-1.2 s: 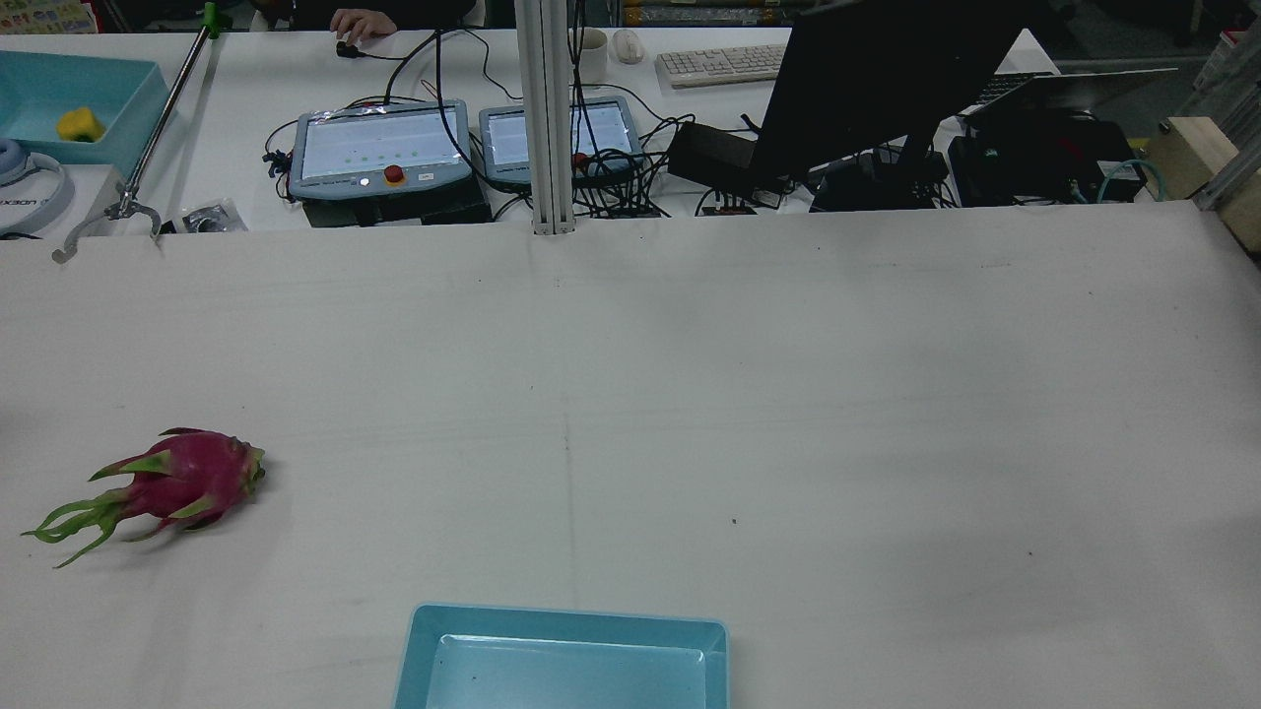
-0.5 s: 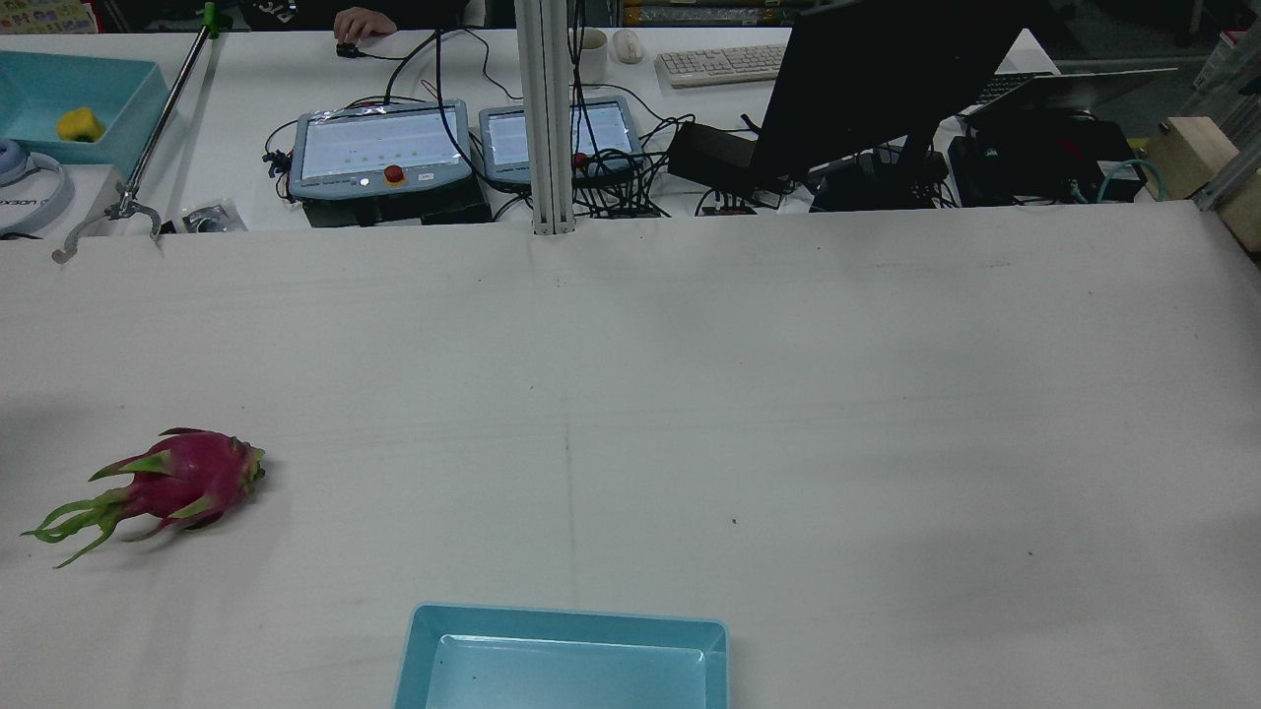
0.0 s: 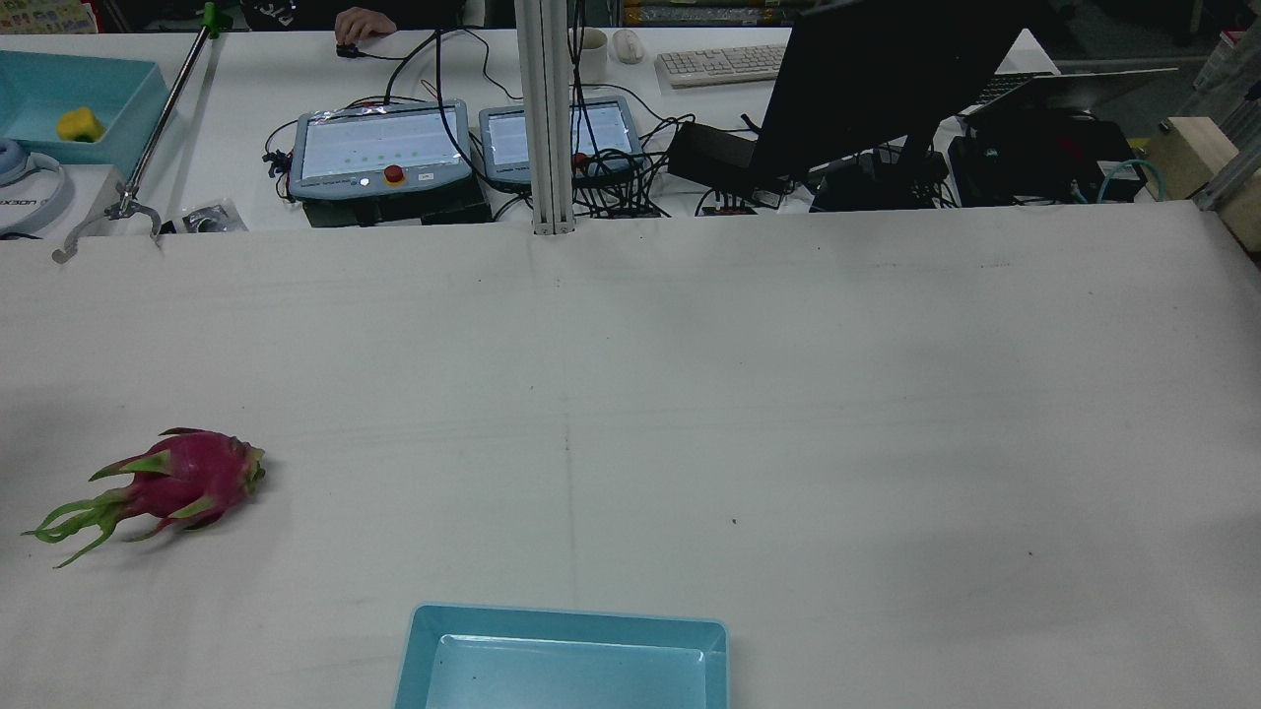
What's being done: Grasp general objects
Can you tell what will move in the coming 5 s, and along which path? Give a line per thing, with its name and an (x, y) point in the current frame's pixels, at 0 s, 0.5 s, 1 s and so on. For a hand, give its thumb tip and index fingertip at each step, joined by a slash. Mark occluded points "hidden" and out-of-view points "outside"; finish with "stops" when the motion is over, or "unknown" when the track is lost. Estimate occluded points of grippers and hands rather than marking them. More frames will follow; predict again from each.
dragon fruit: (181, 483) (181, 483) (181, 483) (181, 483) (181, 483) (179, 485) (170, 486) (164, 494) (160, 506) (157, 518) (156, 522)
white five-fingered robot hand: outside outside (180, 457)/(223, 287) (202, 476)/(248, 313) (154, 509)/(205, 347) (124, 518)/(176, 363) (106, 517)/(175, 375) (110, 531)/(175, 396) (131, 552)/(167, 424) (151, 574)/(160, 452) (161, 576)/(153, 467)

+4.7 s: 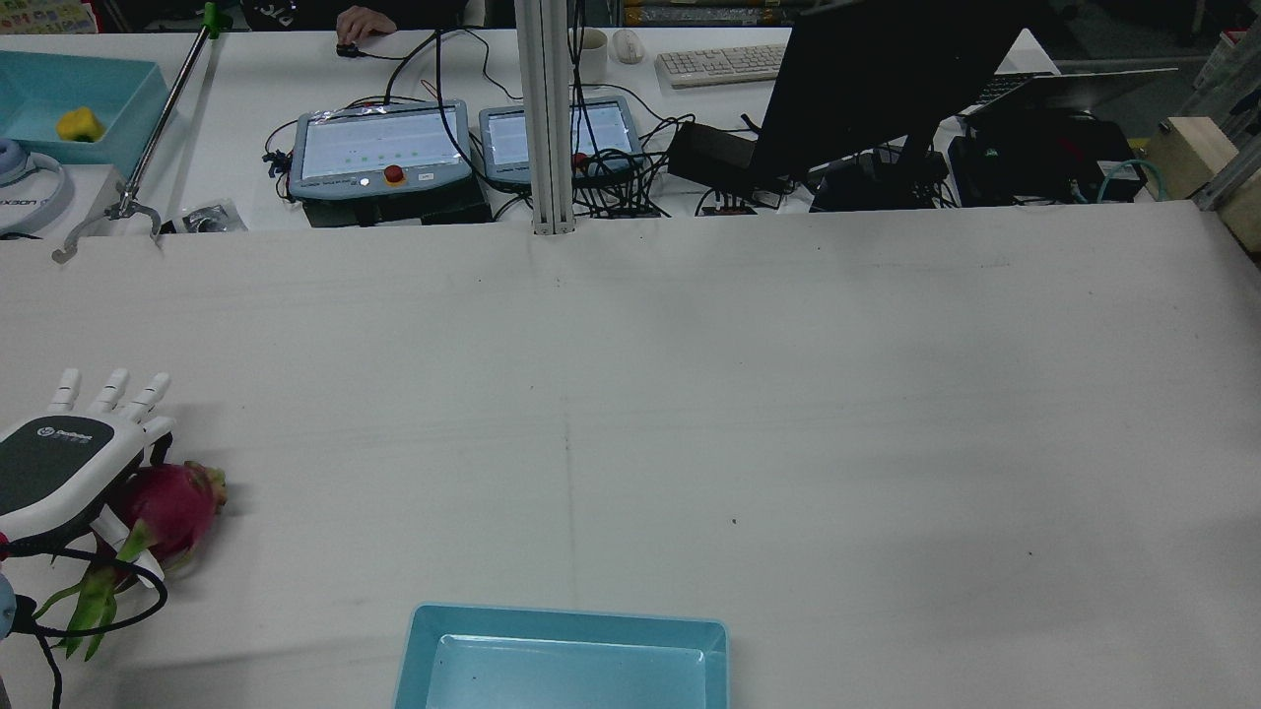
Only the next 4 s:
dragon fruit: (156, 522) (156, 521) (163, 512) (209, 487) (303, 491) (344, 524) (366, 571) (424, 610) (481, 649)
white five-fingered robot hand: (158, 581)/(158, 461) (163, 573)/(152, 468) (176, 561)/(157, 460) (225, 535)/(201, 427) (305, 543)/(315, 420) (329, 589)/(374, 443) (333, 648)/(411, 485) (370, 675)/(471, 532) (407, 702)/(531, 580)

